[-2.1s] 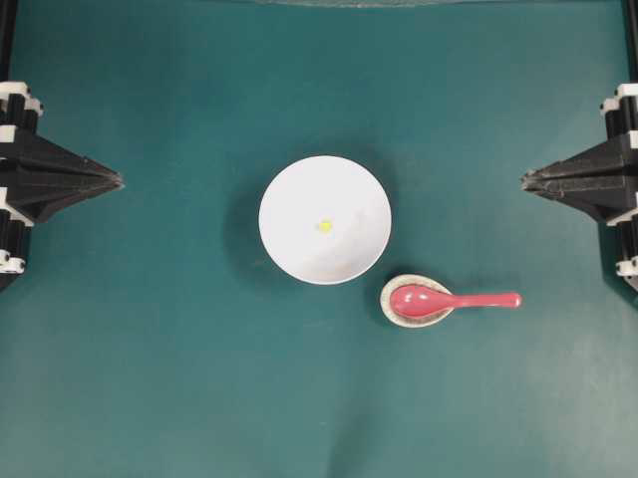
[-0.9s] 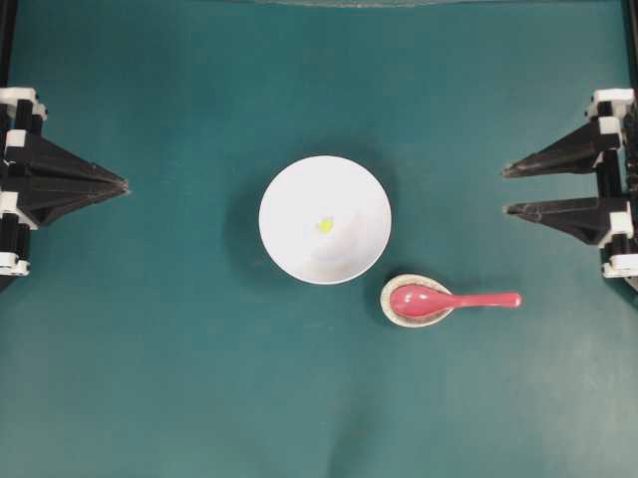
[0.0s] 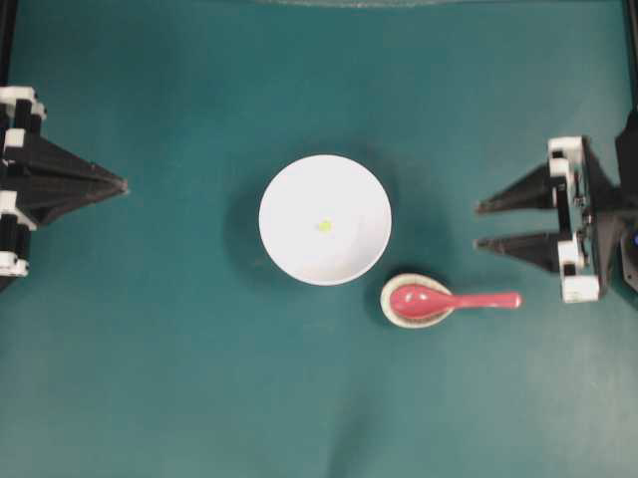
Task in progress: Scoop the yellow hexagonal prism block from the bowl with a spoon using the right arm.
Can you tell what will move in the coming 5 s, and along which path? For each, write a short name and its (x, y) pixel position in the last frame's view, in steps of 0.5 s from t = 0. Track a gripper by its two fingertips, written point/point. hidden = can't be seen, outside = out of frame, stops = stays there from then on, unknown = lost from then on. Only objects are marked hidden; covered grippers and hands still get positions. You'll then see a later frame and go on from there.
robot's right gripper: (486, 255)/(483, 195) (473, 303)/(467, 247) (466, 325)/(463, 271) (471, 324)/(468, 272) (471, 324)/(468, 272) (470, 318)/(468, 278) (470, 318)/(468, 278) (470, 315)/(468, 282) (472, 319)/(470, 283) (473, 327)/(470, 276) (471, 326)/(467, 274)

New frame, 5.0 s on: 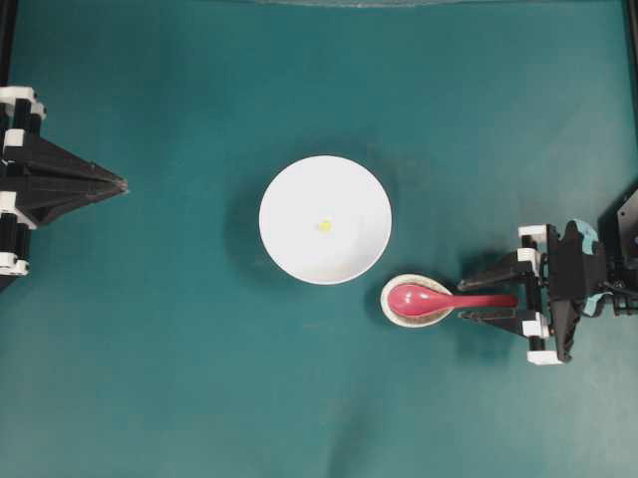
red spoon: (450, 301) (450, 301) (450, 301) (447, 296) (442, 280) (435, 246) (422, 215) (404, 213) (386, 211) (378, 215) (371, 216)
robot's right gripper: (471, 326)/(467, 274) (471, 325)/(468, 276) (471, 324)/(468, 276) (470, 317)/(469, 282) (466, 298)/(465, 261) (463, 255)/(460, 215) (451, 219)/(451, 181) (421, 212)/(421, 176) (404, 218)/(403, 184) (396, 223)/(395, 190) (391, 224)/(390, 192)

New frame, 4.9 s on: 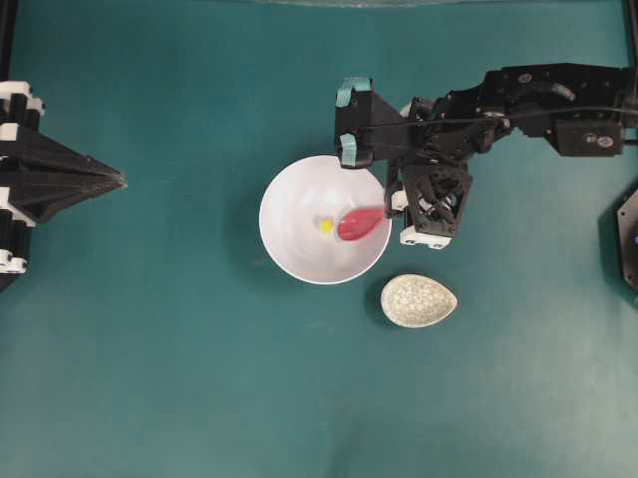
red spoon: (374, 217) (362, 213) (345, 214) (321, 204) (314, 200) (315, 193) (322, 180) (379, 192) (406, 203) (392, 210) (387, 212)
yellow hexagonal block: (325, 226) (319, 225) (304, 229) (301, 231) (336, 220) stops
robot's right gripper: (391, 224)/(390, 191) (380, 222)/(381, 189) (361, 223)/(362, 190) (335, 210)/(340, 178) (321, 203)/(326, 171) (324, 198)/(329, 164) (336, 185)/(341, 149) (392, 198)/(395, 162) (420, 209)/(423, 173) (402, 215)/(406, 181) (397, 219)/(403, 187)

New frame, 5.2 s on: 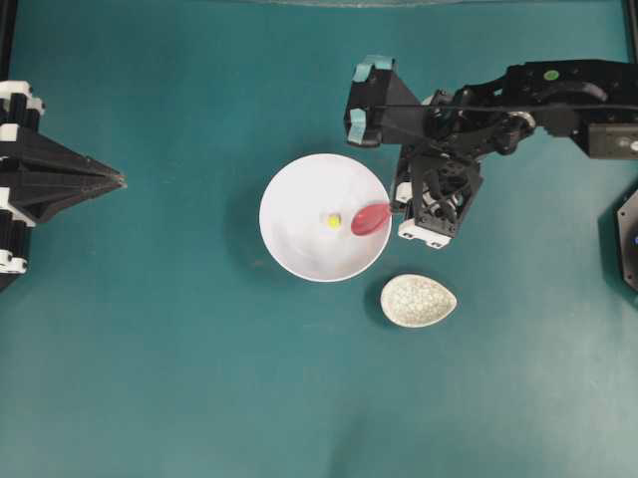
red spoon: (385, 212) (374, 213) (357, 215) (340, 212) (329, 208) (319, 204) (317, 202) (316, 200) (328, 196) (342, 189) (371, 203)
yellow hexagonal block: (334, 220) (334, 220) (319, 219) (303, 215) (294, 212) (285, 210) (283, 209) (280, 206) (283, 200) (289, 190) (315, 203)
robot's right gripper: (394, 219)/(399, 186) (380, 219)/(386, 187) (366, 222)/(371, 190) (346, 217)/(352, 185) (330, 209)/(337, 177) (325, 209)/(332, 176) (323, 207)/(330, 175) (323, 205)/(331, 173) (329, 202)/(336, 168) (357, 204)/(362, 166) (401, 220)/(404, 180)

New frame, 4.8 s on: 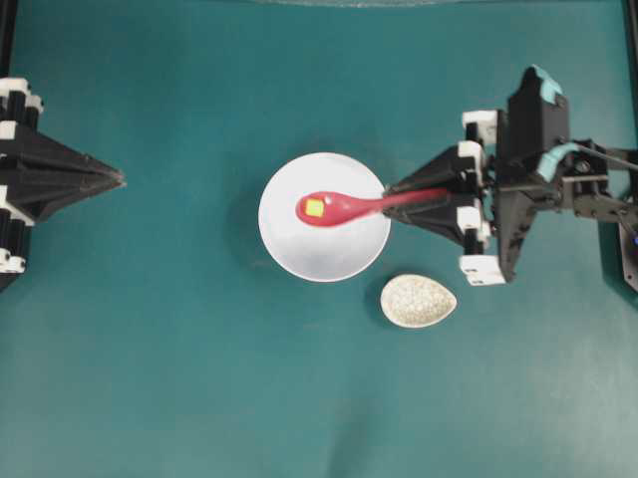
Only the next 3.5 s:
red spoon: (370, 206) (373, 196) (371, 180) (367, 163) stops
yellow hexagonal block: (314, 207) (315, 196) (314, 178) (312, 159) stops
robot's right gripper: (390, 222)/(393, 182) (400, 211)/(403, 171) (389, 190)/(395, 151) (389, 181)/(396, 143) stops

